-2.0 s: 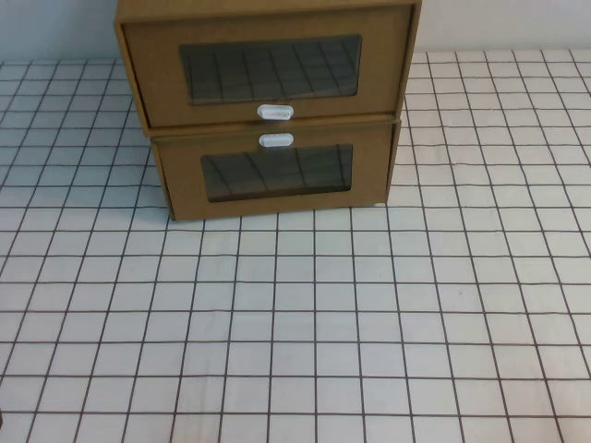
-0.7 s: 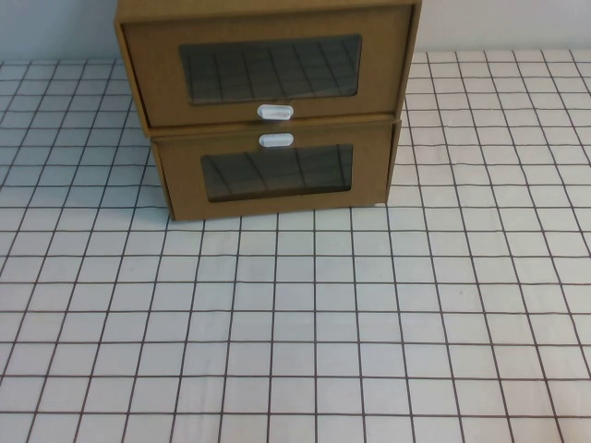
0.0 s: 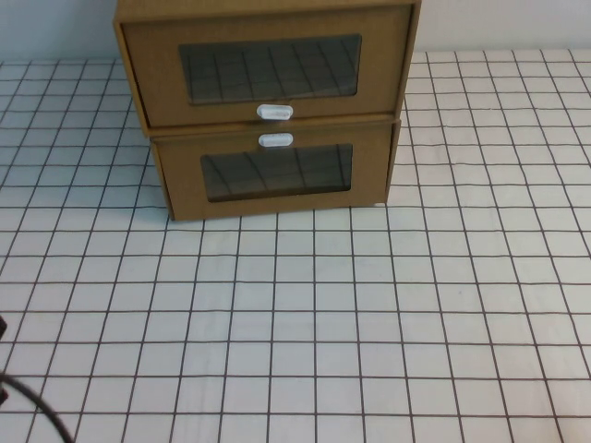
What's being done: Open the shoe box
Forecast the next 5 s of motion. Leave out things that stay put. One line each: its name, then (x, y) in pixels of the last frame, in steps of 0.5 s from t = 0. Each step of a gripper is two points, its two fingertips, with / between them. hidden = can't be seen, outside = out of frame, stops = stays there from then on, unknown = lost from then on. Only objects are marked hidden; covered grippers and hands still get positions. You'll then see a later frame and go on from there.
brown cardboard shoe box drawer with window and white handle: (271, 55) (271, 55) (271, 55) (271, 55) (271, 55) (271, 55) (271, 55) (271, 58) (272, 59) (273, 64) (273, 67)
left gripper: (1, 317)/(5, 326) (52, 54)/(54, 72) outside outside outside outside outside outside outside (200, 1)/(228, 0) (200, 1)/(228, 0)
right gripper: outside outside outside outside outside outside (526, 218)/(528, 235) (352, 176)/(346, 217) (288, 145)/(275, 199) (285, 123)/(270, 184) (289, 121)/(278, 178)

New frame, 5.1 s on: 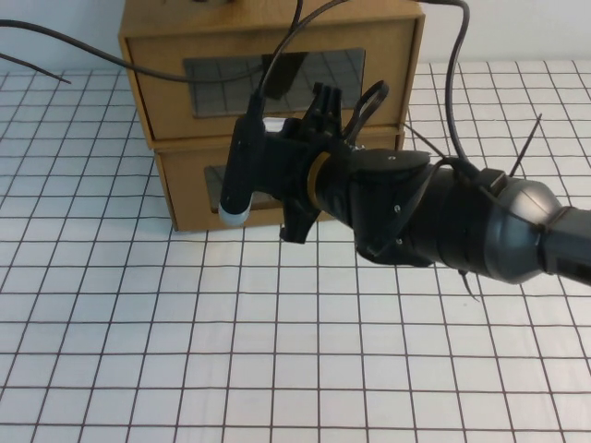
brown cardboard shoe box drawer with window and white handle: (273, 67) (273, 67) (273, 67) (272, 66) (272, 67) (274, 67) (281, 83) (288, 121) (286, 132) stops
right gripper: (289, 124)/(279, 177) (278, 120)/(271, 165) (277, 113)/(271, 152) (272, 113)/(270, 135) (272, 115)/(271, 128) (274, 116)/(273, 129) (282, 151)/(281, 164) (293, 217)/(291, 231) (323, 240)/(315, 265) (426, 201)/(412, 235) outside

